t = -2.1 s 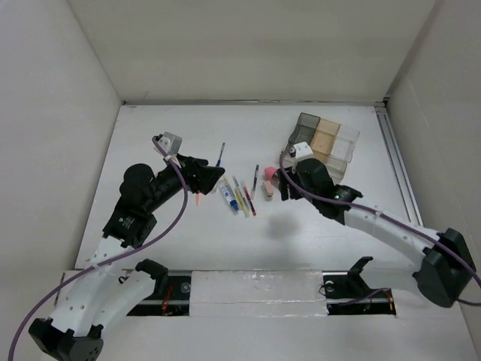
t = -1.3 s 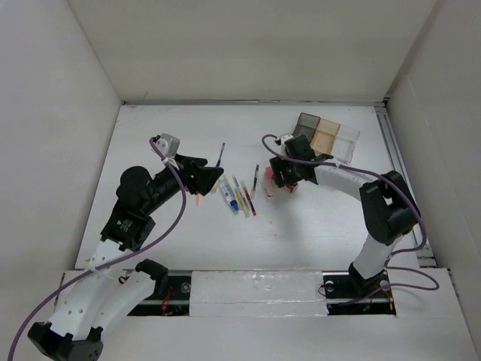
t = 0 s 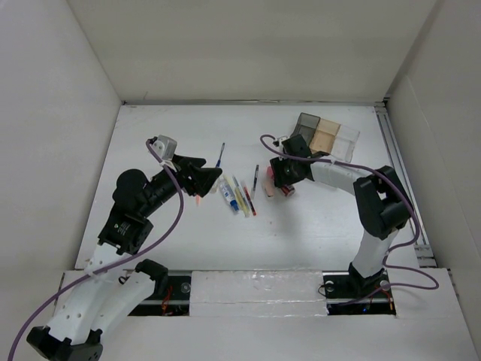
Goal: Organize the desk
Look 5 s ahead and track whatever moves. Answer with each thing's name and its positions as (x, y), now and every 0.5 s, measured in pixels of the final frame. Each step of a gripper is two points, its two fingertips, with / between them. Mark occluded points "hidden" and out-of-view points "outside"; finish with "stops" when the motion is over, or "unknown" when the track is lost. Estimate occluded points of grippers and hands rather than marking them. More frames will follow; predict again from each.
pink-capped tube: (280, 181) (299, 162) (318, 141) (333, 125) (327, 131) (324, 138) stops
small pink stapler: (268, 189) (268, 189) (268, 189) (268, 189) (268, 189) (268, 189) (268, 189) (268, 189) hidden hidden (304, 136)
robot's left gripper: (205, 160)/(220, 169) (204, 159)/(219, 168) (204, 159)/(219, 169) (204, 159)/(219, 169) (204, 160)/(219, 170) (204, 160)/(219, 170) (204, 160)/(213, 165) (200, 159)/(205, 160) stops
robot's right gripper: (276, 185)/(286, 182) (294, 165)/(306, 163) (327, 133)/(335, 139) (331, 120)/(338, 128) (322, 128)/(329, 135) (322, 128)/(331, 136) (305, 140)/(305, 140) (261, 179)/(277, 175) (266, 189)/(271, 187) (304, 133)/(309, 133) (302, 127)/(311, 128)

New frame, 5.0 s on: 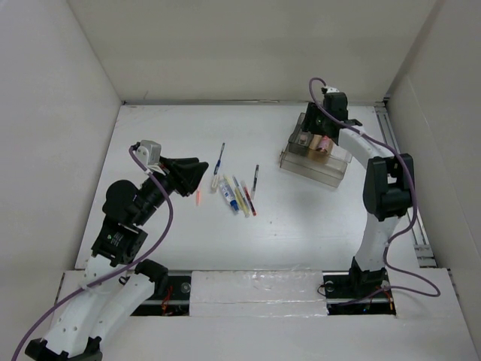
white eraser: (214, 184) (214, 184) (214, 184) hidden hidden hidden (273, 131) (302, 127) (305, 130) stops
robot's left gripper: (197, 158)/(206, 162) (187, 157)/(196, 160) (168, 157)/(178, 156) (168, 157)/(178, 157) (170, 158)/(180, 158) (170, 158)/(180, 158) (172, 158)/(182, 159) (174, 158)/(184, 159) (176, 158)/(186, 159) stops
robot's right gripper: (301, 126)/(313, 128) (263, 144)/(263, 144) (214, 179)/(223, 174) (209, 182)/(218, 177) (209, 181)/(218, 177) (217, 183)/(219, 182) (278, 125)/(281, 126) (307, 128)/(314, 130) (276, 150)/(276, 150) (231, 195)/(238, 190) (228, 206)/(235, 200)

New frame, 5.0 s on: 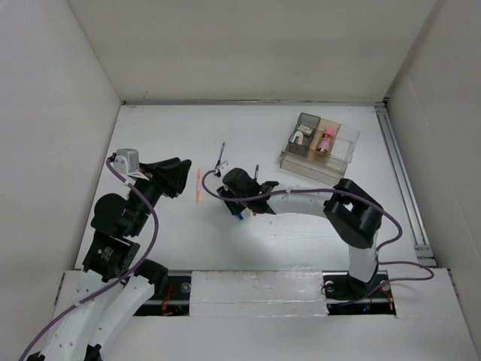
clear bottle with blue cap: (233, 205) (230, 207) (235, 208) (234, 209) (234, 210) (235, 211) (285, 188) (356, 153) (355, 141) (348, 140) (343, 147)
robot's right gripper: (228, 206)/(235, 200) (227, 204)/(232, 200) (283, 151)/(285, 151) (261, 173)/(264, 173) (219, 208)/(229, 200) (224, 208)/(230, 203) (267, 146)/(275, 144) (356, 142)/(361, 147) (354, 128)/(359, 132) (346, 126)/(353, 132) (332, 130)/(332, 130)

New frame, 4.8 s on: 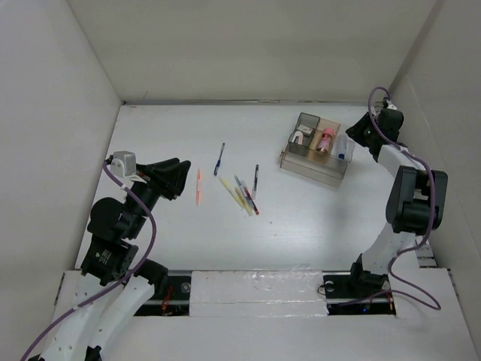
black pen: (256, 181) (256, 181) (256, 181) (253, 181) (252, 181) (263, 170) (292, 150) (317, 150) (323, 155) hidden (320, 175)
robot's right gripper: (346, 131)/(350, 133) (259, 159)/(262, 159) (259, 172)/(265, 171) (257, 179)/(262, 177) (250, 181)/(256, 179) (255, 179)/(256, 179) (294, 155)/(295, 156) (315, 152)/(315, 152) (333, 148)/(334, 148) (332, 159)/(333, 159) (328, 162)/(334, 169)

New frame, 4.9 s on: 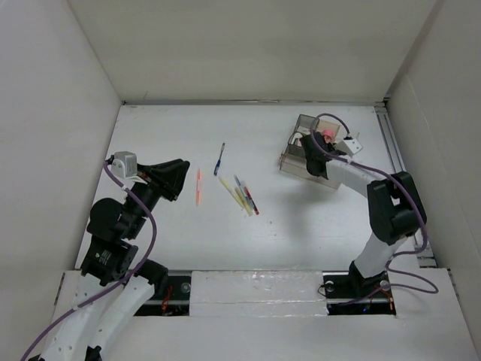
pink-capped tube: (325, 141) (325, 141) (324, 142) (324, 143) (334, 139) (341, 141) stops
small pink stapler: (297, 140) (297, 140) (297, 140) (298, 136) (311, 125) (321, 128) hidden (322, 129) stops
white eraser: (304, 132) (304, 132) (304, 132) (308, 129) (323, 121) (331, 124) (331, 125) (331, 125) (331, 125) (331, 125) hidden
clear bottle with blue cap: hidden (346, 149) (345, 150) (344, 154) (349, 156) (354, 158) stops
black pen: (320, 175) (321, 176) (321, 176) (315, 175) (315, 166) (320, 165) hidden (321, 165) (321, 165) hidden (321, 165)
dark blue pen: (219, 159) (219, 159) (219, 159) (219, 159) (219, 159) (219, 159) (219, 159) (219, 159) (219, 159) (219, 159) (261, 126)
plastic desk organizer: (319, 151) (319, 151) (318, 151) (317, 151) (324, 143) (329, 145) stops
robot's right gripper: (327, 162)/(330, 165) (346, 153)/(353, 162) (345, 159)/(350, 165) (341, 165)/(342, 167) (343, 162)/(344, 164) (353, 147)/(355, 165) (277, 132)/(277, 132) (215, 145)/(227, 142) (215, 163)/(226, 160) (213, 163)/(213, 163) (252, 127)/(253, 127)

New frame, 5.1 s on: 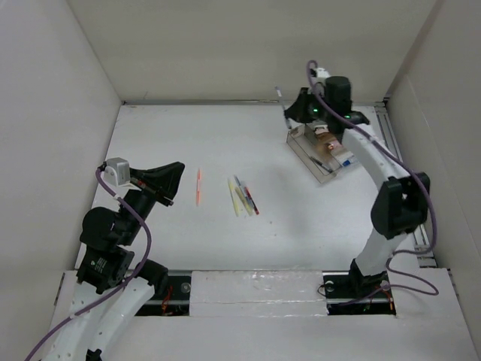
dark blue pen: (283, 108) (312, 140) (321, 157) stops
orange highlighter: (198, 187) (198, 187) (198, 187) (198, 187) (198, 187) (201, 187) (227, 182) (314, 152) (323, 151) (316, 156) hidden
robot's left gripper: (180, 162)/(183, 163) (183, 161)/(187, 162) (184, 161)/(187, 162) (172, 159)/(178, 159) (159, 160)/(166, 160) (159, 161)/(166, 161) (161, 162)/(169, 162) (167, 161)/(174, 162) (174, 160)/(182, 161) stops
robot's right gripper: (284, 114)/(285, 113) (316, 153)/(316, 153) (317, 155)/(323, 155) (254, 154)/(254, 154) (196, 185)/(205, 179) (198, 185)/(200, 184) (220, 174)/(220, 174) (322, 138)/(322, 138) (323, 150)/(323, 150) (312, 155)/(318, 155) (271, 164)/(271, 164)

